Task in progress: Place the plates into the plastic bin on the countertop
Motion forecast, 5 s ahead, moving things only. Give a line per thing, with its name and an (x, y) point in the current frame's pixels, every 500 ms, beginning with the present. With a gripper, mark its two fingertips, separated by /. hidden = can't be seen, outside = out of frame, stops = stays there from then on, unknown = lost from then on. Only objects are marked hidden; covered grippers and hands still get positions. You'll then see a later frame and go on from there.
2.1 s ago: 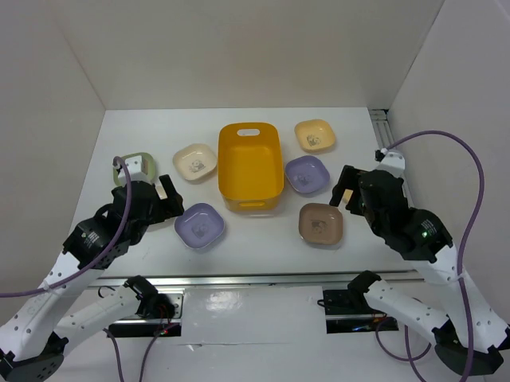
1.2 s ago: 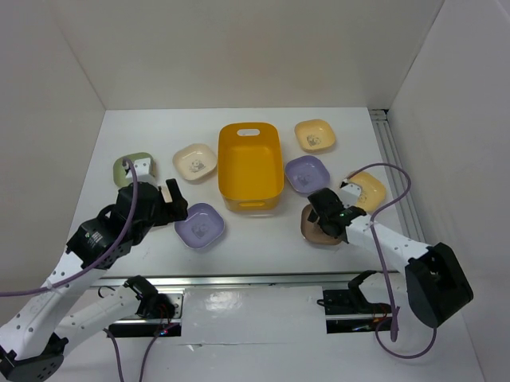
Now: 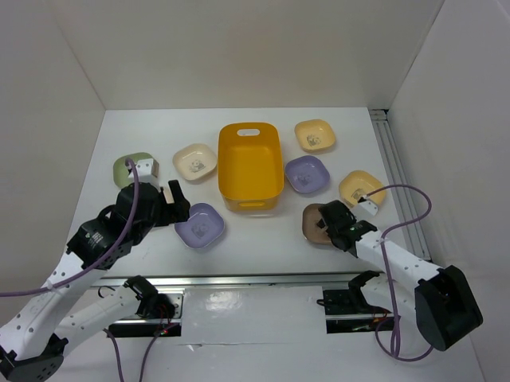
brown plate: (324, 224) (316, 217) (309, 199) (280, 159) (248, 150) (245, 160) stops
purple plate: (199, 226) (199, 226) (199, 226) (199, 226) (199, 226) (199, 226) (199, 226) (199, 226) (199, 227) (199, 243) (215, 247)
robot's left gripper: (159, 206)/(188, 202) (159, 206)/(189, 203) (159, 206)/(189, 203) (160, 206)/(190, 203) (161, 205)/(190, 203) (161, 205)/(191, 203) (176, 225)/(203, 220) (192, 227)/(217, 224) (207, 237)/(227, 240) (215, 239)/(217, 239) (241, 242)/(242, 242)
robot's right gripper: (328, 223)/(350, 240) (334, 233)/(334, 233) (333, 216)/(333, 216) (301, 163)/(301, 163) (270, 157)/(270, 157) (247, 144)/(268, 153) (256, 145)/(284, 149) (255, 180)/(281, 176) (256, 181)/(282, 177) (260, 177)/(287, 172) (270, 174)/(297, 171)

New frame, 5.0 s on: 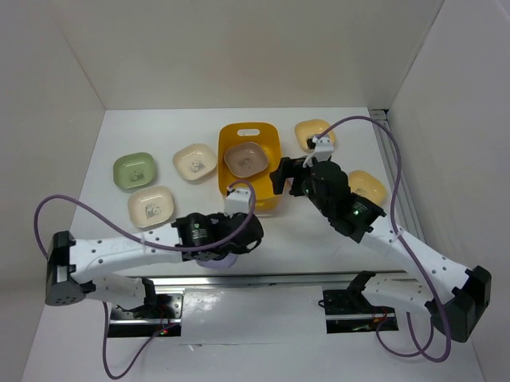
purple plate: (216, 247) (229, 193) (242, 138) (246, 143) (246, 155) (249, 158) stops
purple plate: (307, 174) (307, 174) (307, 174) (307, 174) (307, 174) (307, 174) (307, 174) (306, 172) (304, 153) (300, 124) (273, 133)
yellow plate: (315, 135) (315, 135) (315, 135) (315, 135) (315, 135) (315, 135) (315, 135) (315, 133) (315, 127) stops
robot's left gripper: (243, 238)/(244, 238) (269, 175)/(270, 176) (257, 109)/(258, 109) (258, 116)/(259, 116) (249, 135)/(255, 130) (249, 148)/(272, 137) (225, 194)/(252, 189) (211, 208)/(238, 203) (198, 209)/(226, 202) (194, 211)/(222, 204) (189, 212)/(217, 204)
robot's right gripper: (271, 173)/(299, 170) (295, 162)/(325, 164) (312, 156)/(342, 161) (300, 164)/(331, 166) (296, 168)/(326, 170) (313, 169)/(338, 177) (313, 162)/(337, 166) (317, 171)/(332, 173) (324, 166)/(325, 166) (328, 142)/(329, 142) (286, 129)/(287, 129)

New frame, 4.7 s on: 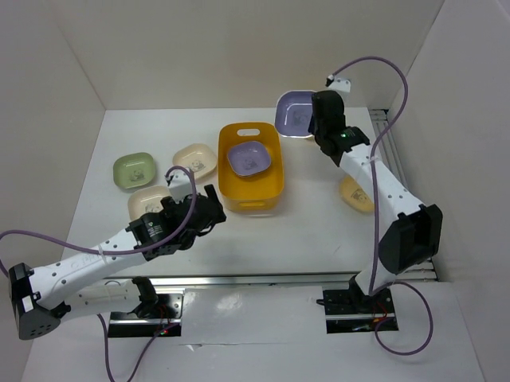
purple plate: (298, 114) (258, 144) (249, 154) (249, 158) (249, 158) (249, 158) (249, 158) (249, 158) (249, 158) (249, 158) hidden
cream plate: (151, 206) (151, 206) (151, 206) (151, 206) (154, 209) (165, 215) (195, 181) (229, 157) (251, 150) (254, 152) (249, 156)
robot's left gripper: (193, 212)/(220, 205) (184, 211)/(211, 201) (171, 209)/(195, 195) (165, 210)/(188, 195) (168, 206)/(183, 197) (173, 203)/(175, 202) (209, 162)/(210, 161) (255, 133)/(255, 133) (254, 130)/(255, 129) (253, 133)/(262, 125) (243, 141)/(266, 130)
robot's right gripper: (321, 121)/(321, 121) (273, 142)/(273, 142) (248, 142)/(273, 136) (242, 145)/(268, 135) (244, 159)/(269, 148) (243, 158)/(270, 148) (266, 155)/(295, 149) (298, 144)/(330, 146) (299, 156)/(331, 157) (305, 161)/(335, 165) (321, 165)/(347, 172)

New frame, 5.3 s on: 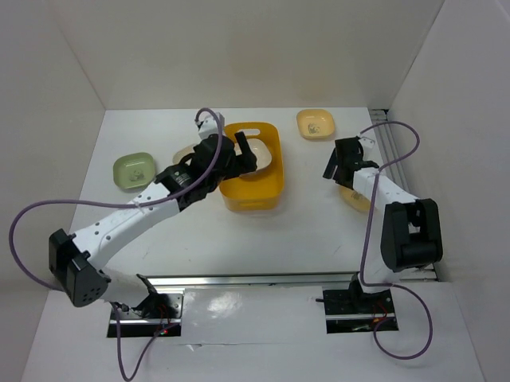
yellow plate: (363, 191) (356, 176) (338, 139) (271, 128) (253, 146) (249, 155) stops
yellow plate: (316, 124) (316, 124) (316, 124) (316, 124) (316, 124) (316, 124) (316, 124) (315, 124) (314, 124) (298, 93) (252, 125)
robot's left gripper: (227, 164)/(254, 157) (204, 193)/(231, 188) (190, 203)/(217, 196) (184, 207)/(211, 198) (181, 211)/(208, 202) (179, 213)/(207, 205) (185, 215)/(212, 208) (186, 219)/(213, 213) (185, 219)/(212, 213) (185, 221)/(212, 212) (174, 186)/(196, 170)
robot's right gripper: (333, 176)/(357, 186) (339, 182)/(339, 182) (317, 142)/(317, 142) (246, 136)/(246, 136) (234, 159)/(239, 155) (238, 146)/(262, 133) (314, 108)/(337, 111) (320, 127)/(340, 130) (331, 129)/(331, 129) (319, 98)/(319, 98) (265, 129)/(265, 129)

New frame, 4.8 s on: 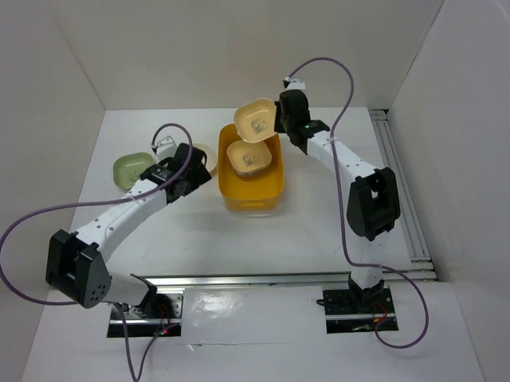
yellow plate: (257, 120) (243, 133) (248, 154) (249, 154) (249, 154) (249, 154) (249, 154) (249, 154) hidden hidden hidden
cream plate: (195, 162) (195, 162) (195, 162) (196, 161) (202, 158) (218, 150) (233, 143) (248, 137) (248, 144) (248, 151) (248, 152)
robot's left gripper: (178, 191)/(202, 177) (168, 182)/(189, 167) (172, 183)/(192, 169) (176, 184)/(194, 172) (187, 174)/(188, 173) (177, 159)/(178, 159) (197, 156)/(198, 155) (234, 156)/(235, 155) (223, 164)/(239, 145) (163, 138)/(182, 121) (137, 159)/(157, 148)
robot's right gripper: (280, 120)/(280, 120) (266, 131)/(266, 131) (253, 135)/(278, 133) (250, 136)/(276, 132) (252, 151)/(277, 146) (255, 154)/(281, 149) (267, 154)/(295, 150) (269, 156)/(297, 154) (268, 157)/(296, 155) (259, 168)/(284, 162) (251, 175)/(274, 169)

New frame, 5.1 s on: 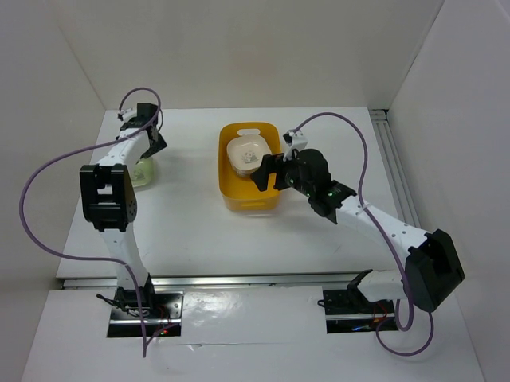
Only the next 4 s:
green plate: (134, 170) (134, 170) (142, 164) (196, 101) (248, 142) (251, 143) (250, 149) stops
robot's left gripper: (136, 162)/(155, 151) (148, 174)/(159, 168) (147, 150)/(147, 150) (201, 80)/(201, 80) (265, 128)/(265, 128) (256, 125)/(263, 119) (235, 137)/(259, 124) (187, 205)/(214, 198) (157, 228)/(184, 221)
robot's right gripper: (251, 175)/(274, 169) (251, 176)/(274, 170) (255, 173)/(279, 168) (287, 164)/(315, 165) (299, 162)/(327, 165) (295, 164)/(324, 166) (296, 165)/(324, 166) (302, 174)/(332, 175) (300, 183)/(329, 182)

